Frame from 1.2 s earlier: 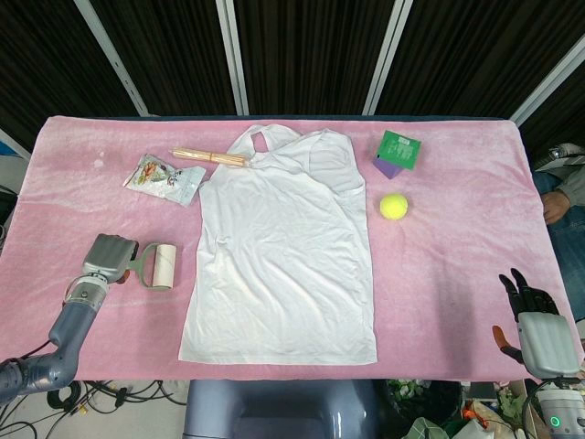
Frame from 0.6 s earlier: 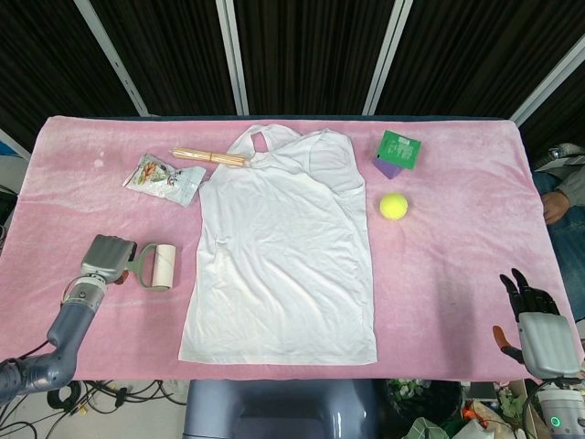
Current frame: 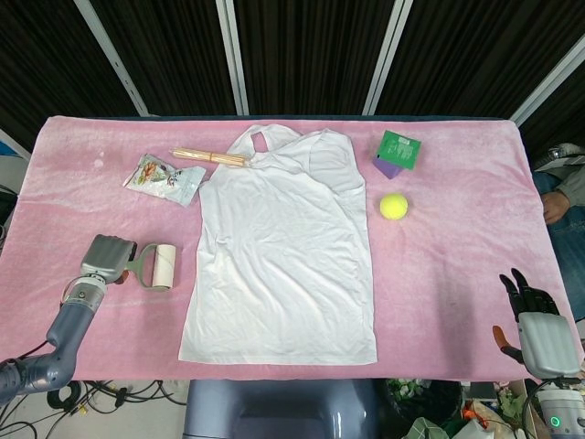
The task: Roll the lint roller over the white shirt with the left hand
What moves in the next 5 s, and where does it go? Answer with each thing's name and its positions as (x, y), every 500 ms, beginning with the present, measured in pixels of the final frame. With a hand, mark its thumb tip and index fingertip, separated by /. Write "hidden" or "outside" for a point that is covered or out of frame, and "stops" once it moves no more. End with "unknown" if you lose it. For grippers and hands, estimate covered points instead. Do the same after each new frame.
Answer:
lint roller with green handle: (139, 266) (129, 260) (144, 248) (175, 238) (208, 230) (226, 232) (246, 230) (265, 228) (266, 230) (228, 234) (214, 234)
left robot hand: (127, 272)/(129, 260) (119, 267)/(120, 255) (135, 256)/(135, 243) (164, 246)/(165, 234) (196, 237)/(197, 225) (212, 242)/(213, 230) (233, 239)/(235, 226) (252, 237)/(256, 225) (252, 239)/(257, 226) (214, 243)/(219, 229) (203, 242)/(208, 228)

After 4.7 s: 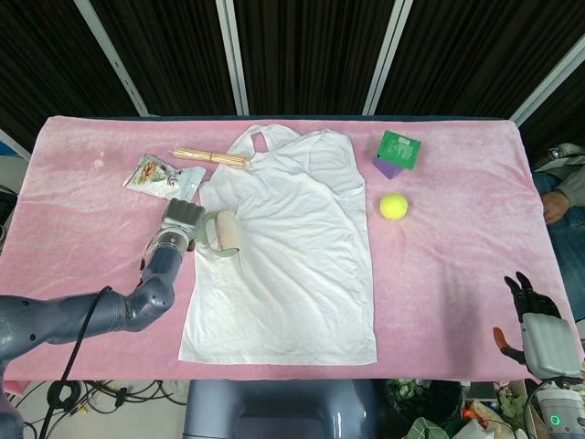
lint roller with green handle: (207, 235) (224, 233) (259, 234) (274, 236) (247, 238) (219, 239) (188, 237) (156, 244) (145, 254) stops
left robot hand: (194, 243)/(199, 230) (214, 241)/(219, 228) (250, 239)/(256, 228) (265, 242)/(272, 232) (239, 243)/(245, 233) (210, 244)/(218, 233) (176, 244)/(184, 232) (144, 253)/(151, 239) (136, 262)/(142, 249) (127, 267)/(151, 221) (115, 265)/(131, 209)
right robot hand: (495, 328)/(505, 277) (496, 328)/(506, 277) (497, 328)/(507, 277) (497, 328)/(507, 277) (497, 328)/(507, 277) (497, 328)/(509, 277) (500, 327)/(512, 276) stops

